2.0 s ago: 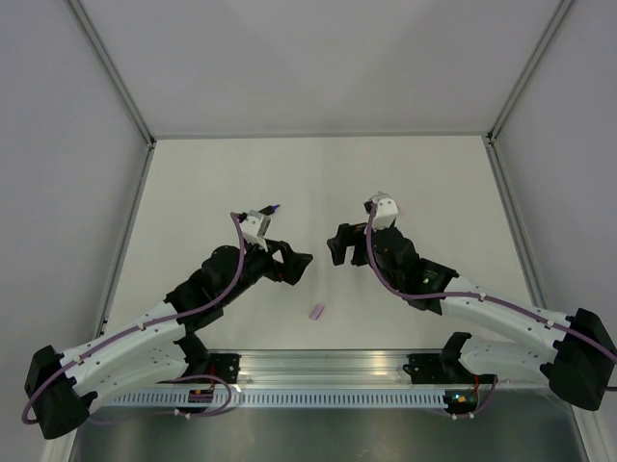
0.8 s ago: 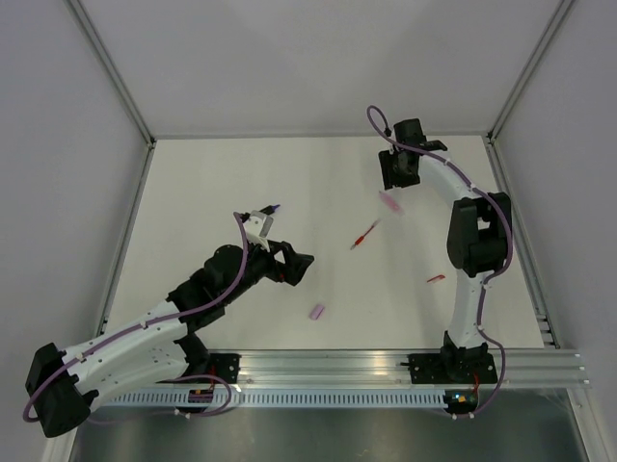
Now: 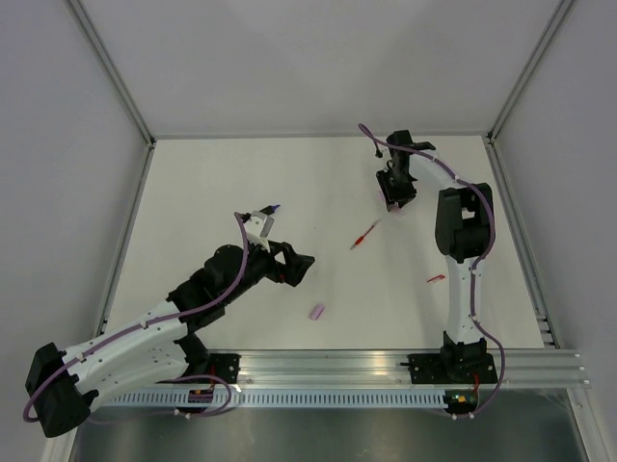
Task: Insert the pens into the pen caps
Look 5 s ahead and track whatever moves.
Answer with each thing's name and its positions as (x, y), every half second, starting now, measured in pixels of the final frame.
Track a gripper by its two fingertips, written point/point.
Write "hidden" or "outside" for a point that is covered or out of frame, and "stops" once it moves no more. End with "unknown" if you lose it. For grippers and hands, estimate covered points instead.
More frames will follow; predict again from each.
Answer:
pink highlighter pen: (390, 202) (397, 201) (386, 209) (372, 218) (357, 229) (351, 229) (344, 229) (341, 236) (341, 251) (341, 261) (341, 263)
robot's left gripper: (286, 245)/(313, 257) (286, 245)/(313, 256) (288, 247)/(314, 256) (299, 244)/(323, 246) (313, 231)/(335, 231) (330, 231)/(347, 232) (343, 232)/(347, 233) (349, 234)/(350, 234) (347, 250)/(348, 251) (345, 263)/(346, 265) (345, 266)/(345, 267)
robot's right gripper: (390, 209)/(401, 207) (398, 212)/(404, 210) (396, 222)/(402, 221) (395, 221)/(401, 221) (354, 243)/(360, 242) (341, 245)/(346, 244) (338, 243)/(343, 242) (335, 246)/(349, 241) (349, 254)/(362, 243) (340, 245)/(348, 239) (338, 244)/(340, 242)

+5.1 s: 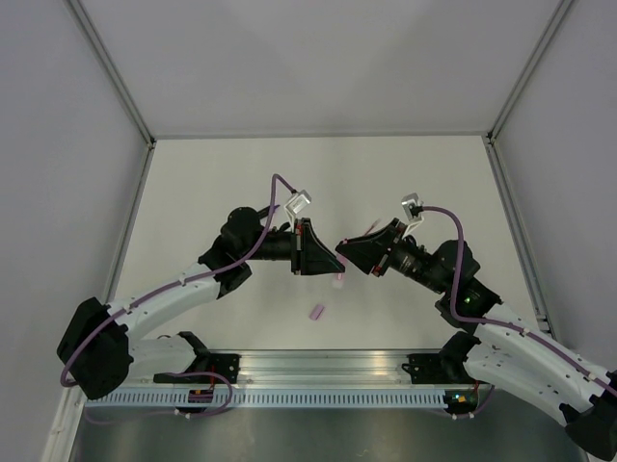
pink highlighter pen: (341, 264) (340, 264) (337, 254) (334, 250) (311, 240) (274, 236) (238, 249) (246, 254) (254, 252) (255, 248) (256, 247)
robot's left gripper: (345, 265)/(345, 267) (344, 265)/(344, 266) (344, 262)/(344, 269) (343, 266)/(343, 269) (331, 260)/(331, 261) (286, 252)/(288, 253) (252, 261)/(254, 262) (258, 271)/(260, 272) (267, 269)/(268, 270) (268, 265)/(270, 265) (267, 262)/(269, 263)
robot's right gripper: (337, 246)/(340, 242) (335, 250)/(337, 248) (334, 242)/(335, 240) (330, 235)/(331, 234) (326, 248)/(335, 239) (333, 267)/(350, 255) (332, 290)/(333, 261) (329, 318)/(322, 294) (324, 321)/(317, 304) (321, 318)/(315, 306) (315, 313)/(313, 309)

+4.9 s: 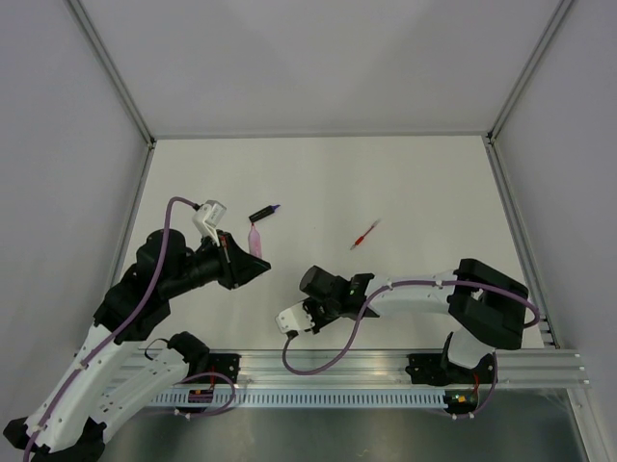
pink highlighter pen: (255, 246) (261, 248) (276, 252) (295, 257) (296, 256) (295, 257) (296, 259) (296, 261) (295, 262) stops
lilac highlighter cap: hidden hidden hidden (323, 208) (323, 195) (316, 204) (302, 217) (295, 233) (294, 242) (295, 244) (295, 247)
robot's left gripper: (267, 263)/(269, 263) (268, 258)/(270, 258) (289, 269)/(290, 270) (307, 273)/(308, 274) (309, 272)/(310, 274) (309, 272)/(309, 274) (309, 274)/(309, 276) (308, 276)/(308, 278) stops
robot's right gripper: (316, 313)/(314, 309) (319, 311)/(318, 307) (319, 256)/(321, 252) (321, 207)/(325, 205) (320, 200)/(322, 198) (318, 201)/(319, 199) (300, 216)/(300, 214) (293, 232)/(293, 230) (293, 245)/(293, 242) (292, 254)/(293, 247) (290, 254)/(293, 241)

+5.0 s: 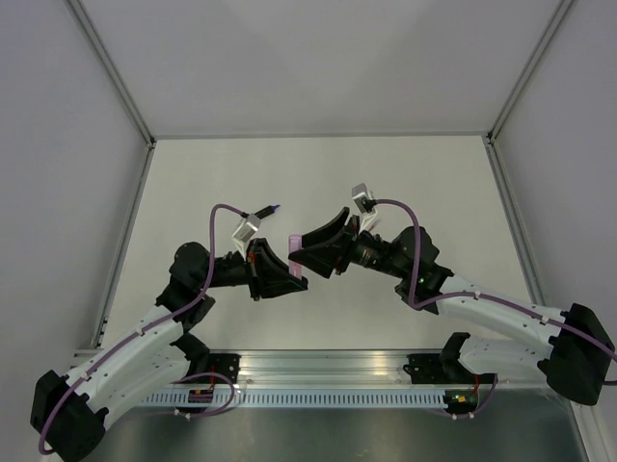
pink highlighter pen: (295, 266) (295, 267) (294, 268) (297, 272) (303, 266) (308, 262) (305, 260) (303, 260) (302, 259) (301, 248) (302, 229)
lilac highlighter cap: (295, 247) (294, 248) (293, 249) (297, 254) (305, 248) (310, 243) (310, 241) (309, 242) (308, 242) (305, 231) (303, 210)
robot's left gripper: (308, 281)/(308, 283) (307, 283)/(307, 285) (306, 283)/(306, 285) (308, 287)/(307, 289) (314, 279)/(314, 281) (318, 275)/(318, 276) (314, 273)/(314, 274) (309, 271)/(309, 273) (308, 269)/(308, 270) (308, 259)/(308, 261) (310, 235)/(311, 235)
robot's right gripper: (290, 254)/(293, 241) (283, 243)/(287, 229) (283, 243)/(284, 239) (287, 249)/(288, 245) (296, 240)/(298, 237) (301, 235)/(302, 232) (299, 236)/(301, 233) (301, 242)/(303, 238) (295, 240)/(297, 237) (293, 239)/(300, 232) (332, 218)/(353, 212)

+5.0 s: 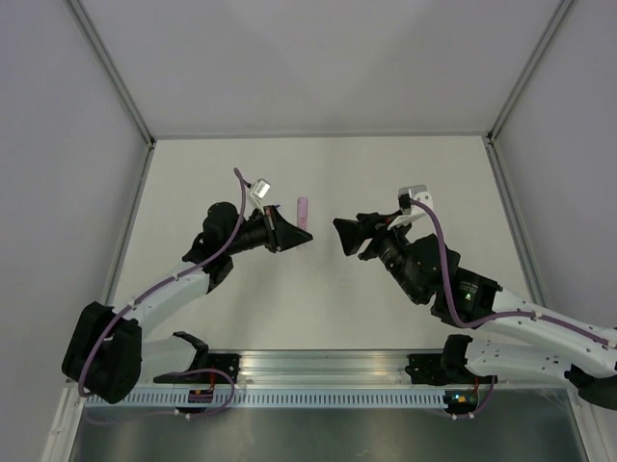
pink highlighter pen: (302, 227) (302, 241) (302, 246) stops
lilac highlighter cap: (303, 209) (301, 225) (299, 232) (300, 235) stops
robot's left gripper: (310, 235)/(311, 235) (310, 250)/(311, 249) (307, 255)/(309, 254) (304, 257)/(309, 255) (290, 255)/(302, 251) (282, 246)/(306, 246) (253, 246)/(278, 247) (240, 243)/(266, 241) (237, 243)/(263, 241) (234, 243)/(259, 241) (246, 250)/(269, 249)
robot's right gripper: (335, 219)/(356, 214) (341, 237)/(363, 232) (337, 241)/(358, 235) (335, 243)/(358, 236) (333, 245)/(356, 235) (341, 206)/(361, 189) (365, 232)/(367, 214) (366, 243)/(365, 230) (366, 238)/(366, 234) (365, 236)/(365, 236) (356, 233)/(356, 233)

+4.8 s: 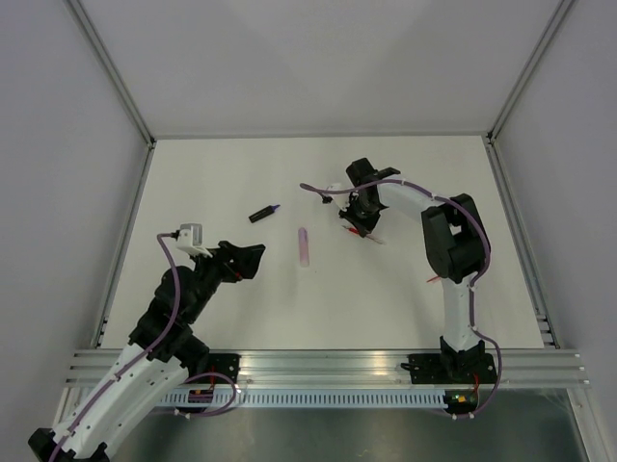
thin red pen: (363, 235) (350, 232) (338, 219) (316, 222) (306, 224) (297, 227) (294, 231) (291, 240) (281, 236) (274, 237) (273, 238)
robot's left gripper: (238, 246)/(262, 245) (254, 256)/(276, 255) (270, 265)/(290, 265) (291, 252)/(307, 256) (295, 247)/(311, 251) (306, 247)/(315, 252) (309, 251)/(309, 251) (305, 261)/(305, 261) (295, 254)/(296, 255) (289, 253)/(289, 253) (288, 253)/(288, 253)
robot's right gripper: (362, 235)/(362, 235) (349, 232)/(349, 232) (339, 214)/(339, 214) (313, 223)/(313, 223) (307, 224)/(307, 224) (298, 227)/(298, 227) (290, 232)/(295, 230) (341, 204)/(355, 198) (423, 191)/(441, 188) (442, 242)/(452, 254) (440, 268)/(446, 279)

